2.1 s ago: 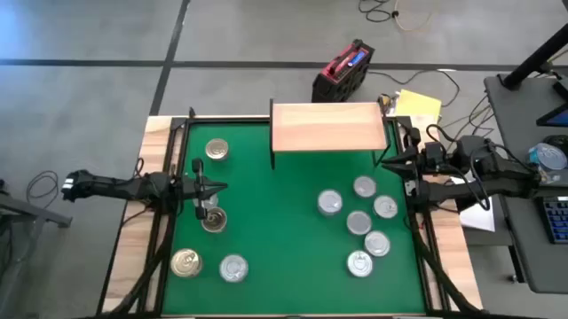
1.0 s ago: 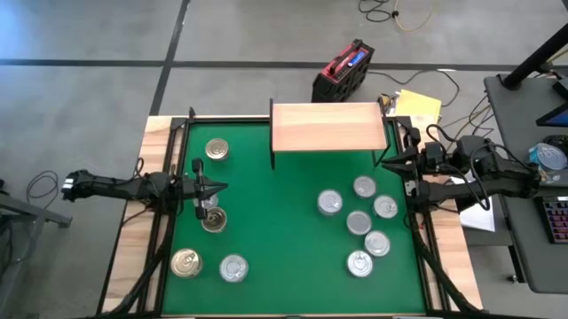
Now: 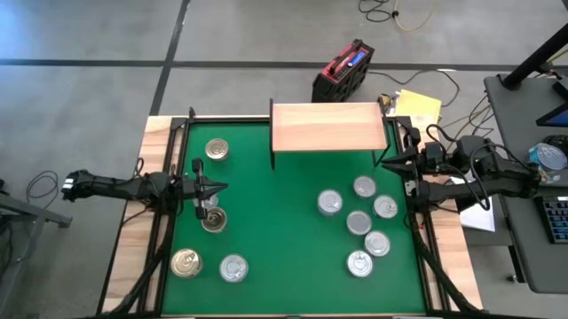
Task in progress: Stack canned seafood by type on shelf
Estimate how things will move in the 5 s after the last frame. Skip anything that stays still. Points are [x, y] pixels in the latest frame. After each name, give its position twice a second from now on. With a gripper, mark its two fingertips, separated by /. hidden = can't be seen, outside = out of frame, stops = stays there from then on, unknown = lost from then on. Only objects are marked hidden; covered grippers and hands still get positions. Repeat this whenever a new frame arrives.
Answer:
robot's right gripper: [370, 169]/[369, 167] [369, 170]/[369, 168] [374, 180]/[374, 178] [368, 184]/[367, 182] [367, 181]/[367, 179] [368, 177]/[368, 175] [340, 170]/[340, 168] [306, 191]/[306, 189] [313, 206]/[313, 204] [336, 203]/[336, 201] [331, 202]/[331, 200]

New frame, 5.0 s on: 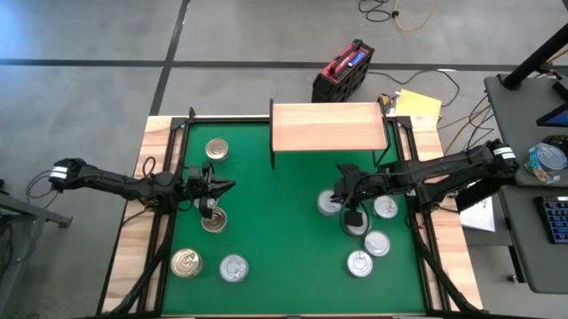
silver seafood can: [359, 222] [359, 222] [359, 222] [359, 222] [359, 222] [359, 222] [359, 222] hidden hidden hidden [348, 228]
robot's right gripper: [331, 202]/[331, 200] [331, 218]/[331, 217] [350, 247]/[350, 245] [361, 259]/[360, 257] [365, 245]/[366, 243] [359, 236]/[360, 235] [355, 224]/[356, 223] [358, 227]/[359, 226] [351, 232]/[352, 230] [333, 239]/[333, 238] [339, 237]/[339, 235]

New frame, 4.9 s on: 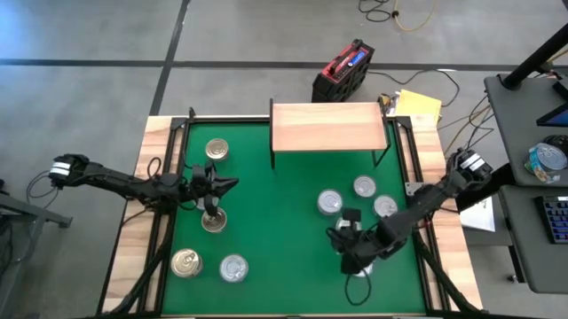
robot's left gripper: [239, 181]/[239, 181] [240, 184]/[240, 184] [241, 183]/[241, 183] [241, 184]/[241, 184] [241, 184]/[241, 184] [241, 184]/[241, 184] [260, 187]/[260, 187] stops
robot's right gripper: [334, 240]/[335, 238] [347, 234]/[348, 232] [346, 229]/[346, 228] [340, 241]/[340, 239] [340, 236]/[340, 234] [338, 240]/[338, 238] [354, 229]/[354, 227] [349, 228]/[352, 213] [347, 228]/[351, 212] [345, 231]/[347, 217] [345, 230]/[346, 224]

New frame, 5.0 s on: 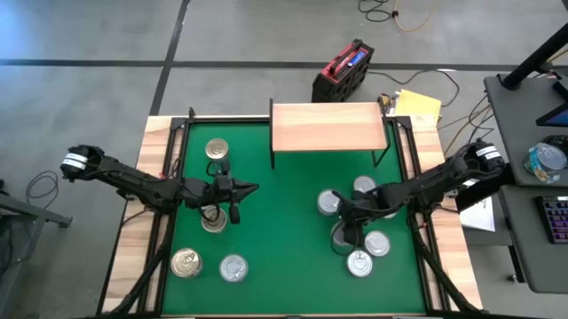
robot's right gripper: [345, 230]/[346, 224] [346, 227]/[346, 227] [343, 226]/[343, 226] [344, 225]/[344, 225] [347, 219]/[347, 218] [350, 230]/[355, 224] [344, 237]/[355, 223] [338, 241]/[348, 227] [339, 239]/[345, 230] [341, 234]/[342, 233] [342, 232]/[342, 232]

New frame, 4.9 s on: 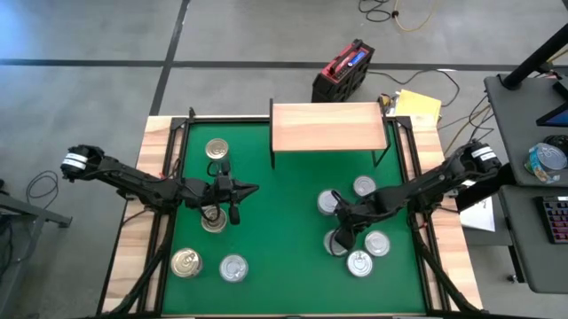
robot's right gripper: [342, 233]/[342, 233] [338, 229]/[338, 229] [320, 248]/[320, 247] [322, 240]/[319, 230] [332, 243]/[332, 242] [328, 245]/[328, 245] [333, 244]/[333, 244] [327, 253]/[327, 253] [332, 254]/[332, 254] [333, 252]/[333, 251] [335, 256]/[335, 256]

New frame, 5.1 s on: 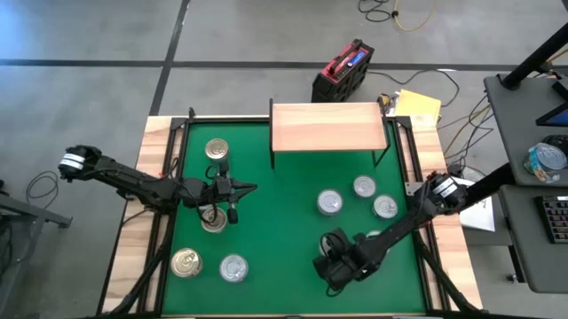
silver seafood can: [331, 246] [327, 250] [327, 248] [328, 244] [329, 247] [330, 252] stops
robot's right gripper: [335, 256]/[335, 256] [331, 259]/[331, 259] [329, 251]/[329, 251] [333, 254]/[333, 254] [332, 255]/[332, 255] [332, 254]/[332, 254] [335, 267]/[335, 267] [334, 266]/[334, 266] [334, 266]/[335, 266] [337, 272]/[337, 272] [340, 275]/[340, 275]

